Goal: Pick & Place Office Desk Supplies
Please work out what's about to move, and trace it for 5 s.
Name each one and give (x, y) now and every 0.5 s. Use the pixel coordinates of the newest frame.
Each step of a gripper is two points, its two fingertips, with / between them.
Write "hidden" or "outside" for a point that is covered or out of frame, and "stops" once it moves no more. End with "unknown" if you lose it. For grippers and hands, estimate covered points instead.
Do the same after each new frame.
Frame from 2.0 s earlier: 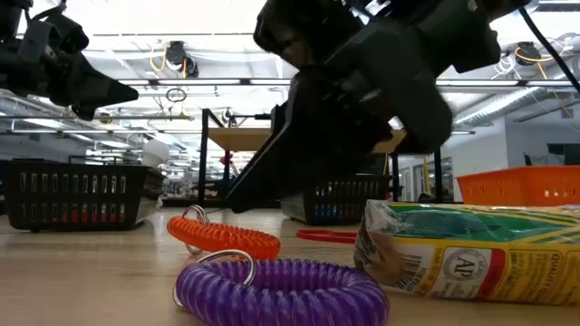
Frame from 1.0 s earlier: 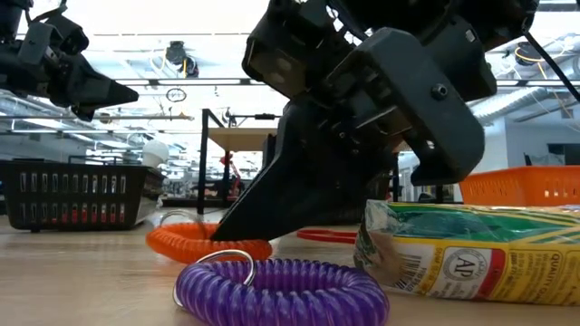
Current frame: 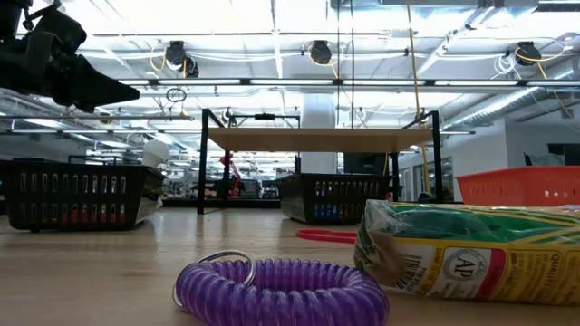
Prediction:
orange coil keychain: hidden hidden (469, 11) (456, 27) (420, 42) (384, 57) (338, 121) (333, 178) (337, 209) stops
robot's left gripper: (139, 94)/(138, 93) (141, 80)/(140, 80) (141, 88)/(141, 88) (141, 90)/(141, 90) stops
robot's right gripper: outside outside (466, 27)/(465, 28) (457, 63)/(456, 64) (450, 51)/(449, 53) (383, 62)/(383, 62) (336, 124)/(336, 124) (326, 180)/(326, 180) (323, 153)/(324, 159) outside outside

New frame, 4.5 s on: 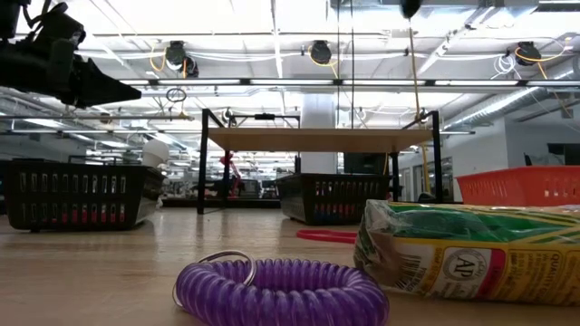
robot's left gripper: (141, 94)/(141, 94) (141, 94)/(141, 94) (141, 94)/(141, 94) (136, 91)/(135, 90) (139, 90)/(139, 90) (141, 74)/(141, 73) (141, 77)/(141, 76) (140, 89)/(139, 88) (139, 95)/(138, 94) stops
robot's right gripper: outside outside outside (464, 43)/(464, 43) (455, 77)/(455, 77) (453, 79)/(453, 79) (454, 73)/(454, 73) (444, 71)/(444, 72) (497, 91)/(468, 102) (567, 87)/(496, 109) outside

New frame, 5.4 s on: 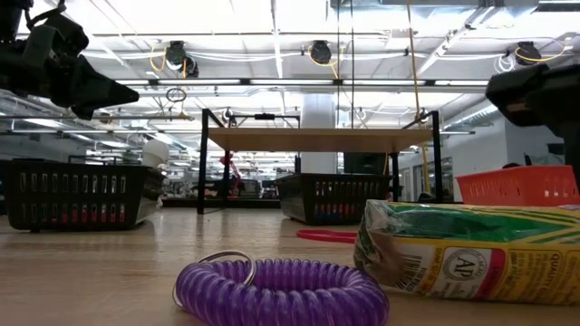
yellow and white packet: hidden hidden (576, 183) hidden hidden hidden hidden (496, 35) (493, 36) (488, 37) (484, 38)
robot's right gripper: outside outside outside outside outside outside outside (495, 18)/(485, 27) (480, 59)/(472, 67) (476, 69)/(468, 76) (477, 44)/(469, 51)

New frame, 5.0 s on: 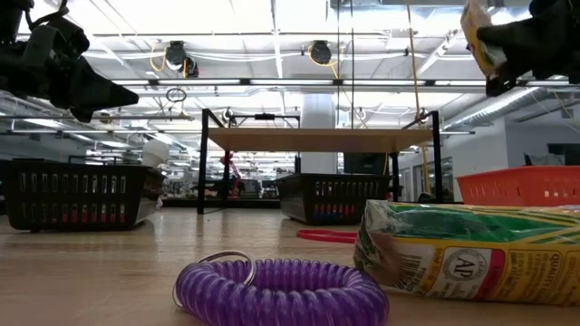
yellow and white packet: (484, 38) (496, 72) (508, 107) (529, 138) (549, 169) hidden hidden hidden hidden hidden hidden
robot's right gripper: (477, 44)/(469, 51) (476, 34)/(468, 43) (501, 120)/(498, 127) (531, 157)/(533, 162) (543, 193)/(544, 195) (541, 179)/(541, 188) (471, 68)/(461, 88) outside (470, 21)/(470, 22) (474, 43)/(474, 43) (476, 45)/(476, 45)

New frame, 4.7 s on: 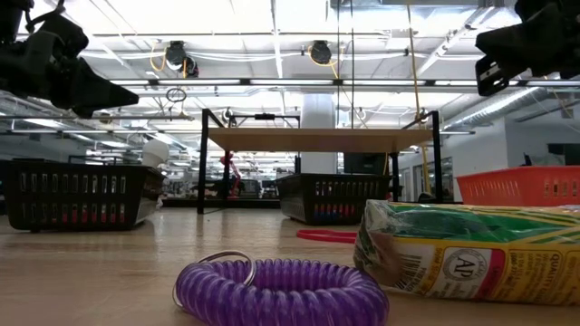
red rubber bands: (336, 236) (336, 236) (336, 236) (336, 236) (336, 236) (336, 236) (322, 232) (302, 29) hidden (150, 24) (143, 58)
robot's left gripper: (138, 99)/(138, 98) (141, 100)/(141, 100) (208, 52)/(207, 52) (291, 119)/(287, 118) (343, 195)/(321, 204) (336, 242)/(317, 250) (317, 260)/(317, 260) (311, 10)/(311, 10) outside (177, 5)/(177, 5) (143, 52)/(143, 52)
robot's right gripper: (477, 45)/(477, 45) (475, 43)/(475, 43) (474, 32)/(474, 32) (474, 32)/(474, 32) (472, 40)/(472, 40) (472, 37)/(472, 37) (472, 37)/(472, 37) (472, 39)/(472, 39) (472, 38)/(472, 38) (472, 38)/(472, 38) (462, 47)/(462, 47)

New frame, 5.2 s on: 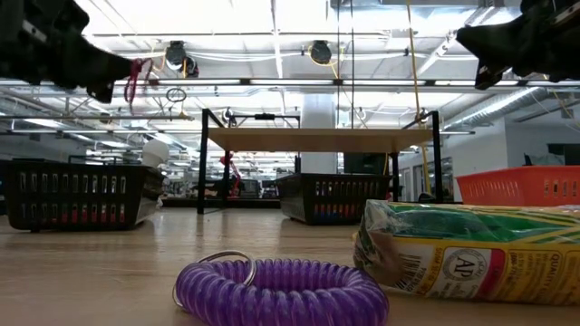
red rubber bands: (138, 80) (130, 96) (129, 94) (121, 97) (111, 101) (101, 110) (96, 140) (92, 171) (91, 206) (91, 213) (91, 213)
robot's left gripper: (140, 68)/(140, 68) (135, 84)/(135, 84) (135, 84)/(135, 84) (135, 55)/(135, 55) (127, 33)/(127, 33) (105, 101)/(105, 101) (96, 153)/(96, 153) (105, 155)/(102, 154) (114, 158)/(97, 148) (174, 1)/outside outside

